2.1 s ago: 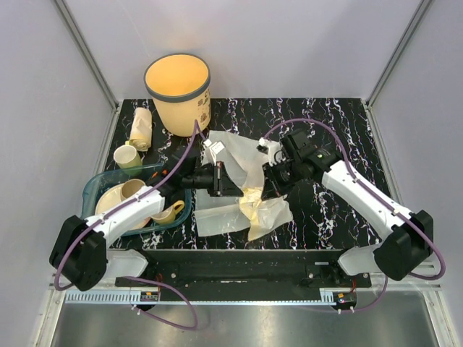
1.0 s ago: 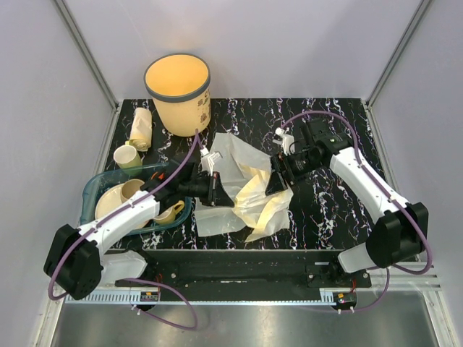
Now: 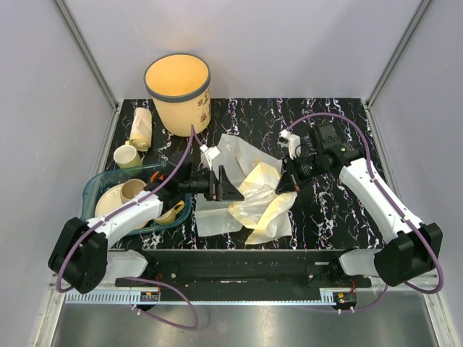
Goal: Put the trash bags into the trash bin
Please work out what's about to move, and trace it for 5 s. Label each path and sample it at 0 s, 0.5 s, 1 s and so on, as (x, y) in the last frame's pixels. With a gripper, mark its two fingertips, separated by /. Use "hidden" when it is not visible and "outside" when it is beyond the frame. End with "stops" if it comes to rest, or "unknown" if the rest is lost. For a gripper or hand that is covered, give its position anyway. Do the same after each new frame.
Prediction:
translucent yellow trash bag: (245, 191) (246, 184) (255, 143) (263, 109) (266, 82) (258, 125) (262, 91) (269, 92) (251, 158) (259, 133) (259, 83)
robot's left gripper: (235, 198)/(244, 198) (230, 185)/(230, 185) (193, 137)/(193, 137) (231, 137)/(231, 137) (207, 69)/(207, 69) (234, 179)/(234, 179) (233, 119)/(233, 119) (230, 90)/(230, 90) (239, 143)/(239, 143) (243, 175)/(243, 175) (205, 72)/(205, 72)
robot's right gripper: (277, 192)/(277, 192) (289, 182)/(289, 182) (332, 140)/(332, 140) (296, 140)/(296, 140) (326, 77)/(326, 77) (282, 178)/(282, 178) (287, 140)/(287, 140) (315, 107)/(315, 107) (285, 160)/(285, 160) (277, 183)/(277, 183) (327, 95)/(327, 95)

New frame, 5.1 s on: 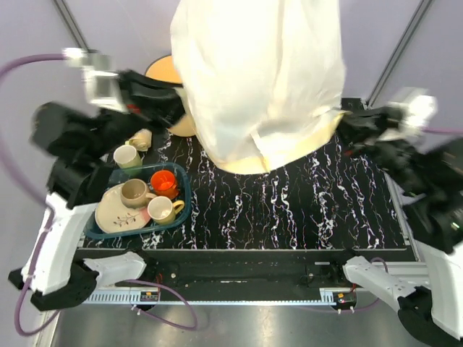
translucent yellow trash bag: (259, 78) (283, 137) (303, 123) (249, 167) (245, 161) (250, 166) (253, 174) (258, 176) (274, 164) (356, 88) (341, 143)
robot's left gripper: (215, 87)/(215, 87) (261, 142)/(261, 142) (235, 195)/(235, 195) (231, 156)/(231, 156) (229, 149)/(229, 149) (253, 159)/(253, 159) (270, 161)/(270, 161) (271, 155)/(271, 155) (213, 96)/(226, 113) (188, 88)/(204, 108) (187, 91)/(194, 102)
robot's right gripper: (318, 105)/(318, 105) (273, 151)/(273, 151) (281, 203)/(281, 203) (288, 185)/(288, 185) (290, 155)/(290, 155) (262, 162)/(270, 149) (258, 166)/(265, 151) (263, 167)/(264, 164) (289, 147)/(289, 147) (383, 82)/(383, 82) (357, 127)/(357, 127)

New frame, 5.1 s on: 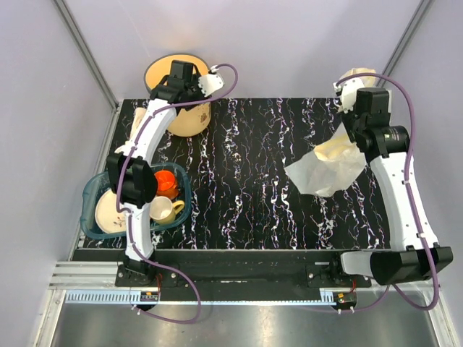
translucent yellow trash bag: (339, 150) (344, 163) (340, 181) (336, 184) stops
yellow trash bin: (179, 94) (212, 107) (256, 144) (247, 162) (250, 168) (253, 175) (252, 177) (253, 180) (252, 180) (247, 178) (246, 178)
grey bin rim ring: (177, 79) (211, 95) (255, 132) (248, 152) (250, 157) (255, 165) (256, 162) (255, 162) (251, 163) (243, 157) (222, 125)
robot's left gripper: (188, 93)/(193, 101) (221, 120)/(221, 120) (249, 169)/(249, 169) (246, 189)/(246, 189) (247, 194)/(247, 194) (248, 201)/(248, 202) (249, 192)/(248, 206) (246, 176)/(247, 187) (238, 193)/(238, 201) (240, 194)/(240, 195) (240, 165)/(240, 166)
robot's right gripper: (359, 127)/(359, 127) (376, 138)/(376, 138) (336, 173)/(337, 172) (317, 173)/(335, 165) (293, 148)/(308, 143) (281, 150)/(293, 146) (286, 151)/(286, 151) (282, 147)/(282, 147) (283, 145)/(283, 145) (272, 145)/(286, 137) (284, 114)/(304, 106)

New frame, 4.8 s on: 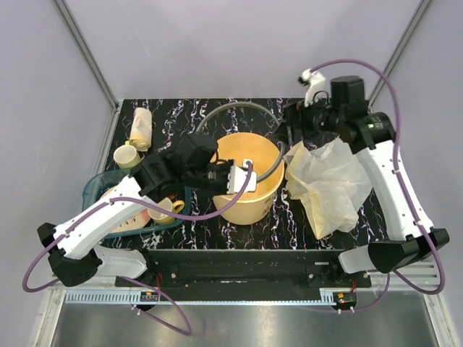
translucent yellow trash bag: (333, 183) (333, 183) (333, 183) (333, 183) (333, 183) (333, 183) (333, 183) (333, 182) (334, 170) (341, 90) (328, 70)
grey bin rim ring: (239, 143) (181, 82) (177, 111) (182, 124) (184, 132) stops
robot's left gripper: (242, 186)/(242, 186) (204, 120)/(204, 121) (193, 125)/(194, 125) (200, 138)/(201, 139) (197, 135)/(207, 141) (196, 115)/(206, 123) (196, 116)/(206, 124) (196, 118)/(206, 125) (194, 117)/(204, 125) (189, 109)/(203, 122) (205, 105)/(218, 126)
robot's right gripper: (274, 135)/(294, 125) (288, 102)/(308, 90) (298, 141)/(318, 133) (316, 182)/(334, 173) (309, 198)/(325, 185) (301, 198)/(316, 183) (302, 210)/(313, 192) (311, 197)/(311, 197) (330, 158)/(330, 158) (386, 44)/(386, 44) (361, 16)/(361, 16)

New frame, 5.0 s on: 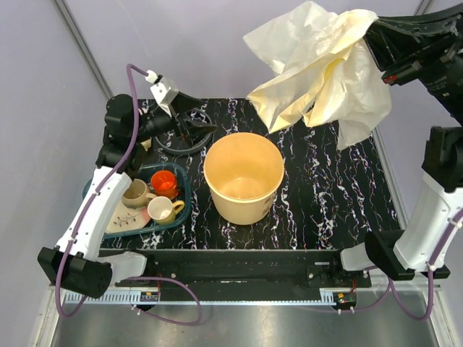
translucent yellow trash bag: (327, 69) (297, 80) (244, 90) (233, 117) (253, 131) (267, 146) (273, 157) (268, 159) (269, 160) (261, 157) (251, 157)
robot's left gripper: (203, 103)/(217, 124) (201, 57)/(218, 82) (178, 79)/(178, 79) (192, 89)/(192, 89) (230, 113)/(230, 113) (247, 147)/(247, 147) (240, 162)/(247, 173) (218, 139)/(223, 149) (246, 169)/(247, 169) (216, 131)/(221, 139) (191, 127)/(197, 133)
robot's right gripper: (359, 16)/(359, 16) (340, 7)/(340, 7) (293, 11)/(293, 11) (272, 50)/(272, 50) (296, 64)/(296, 64) (287, 95)/(287, 95) (286, 114)/(286, 114) (284, 114)/(284, 114) (283, 113)/(283, 113) (269, 108)/(269, 108) (233, 101)/(233, 101)

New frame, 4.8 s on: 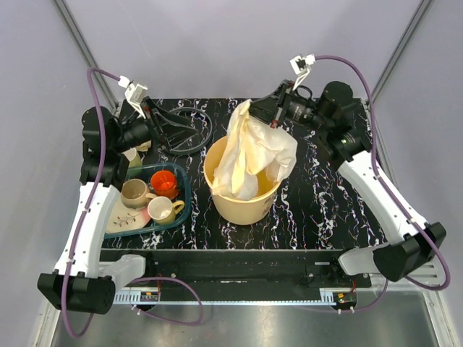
translucent yellow trash bag: (253, 153) (245, 164) (239, 172) (239, 173) (238, 174) (238, 175) (235, 171) stops
robot's left gripper: (191, 121)/(198, 129) (189, 136)/(196, 144) (204, 151)/(209, 163) (214, 153)/(220, 166) (221, 156)/(225, 170) (227, 161)/(230, 166) (221, 156)/(221, 156) (211, 144)/(211, 144) (213, 144)/(213, 144) (225, 148)/(225, 148) (222, 143)/(222, 143)
robot's right gripper: (243, 108)/(243, 108) (225, 111)/(225, 111) (233, 136)/(233, 136) (232, 135)/(232, 135) (230, 138)/(230, 138) (227, 143)/(227, 143) (228, 147)/(237, 132) (264, 150)/(272, 140) (253, 165)/(255, 163) (253, 158)/(266, 145) (244, 157)/(254, 141)

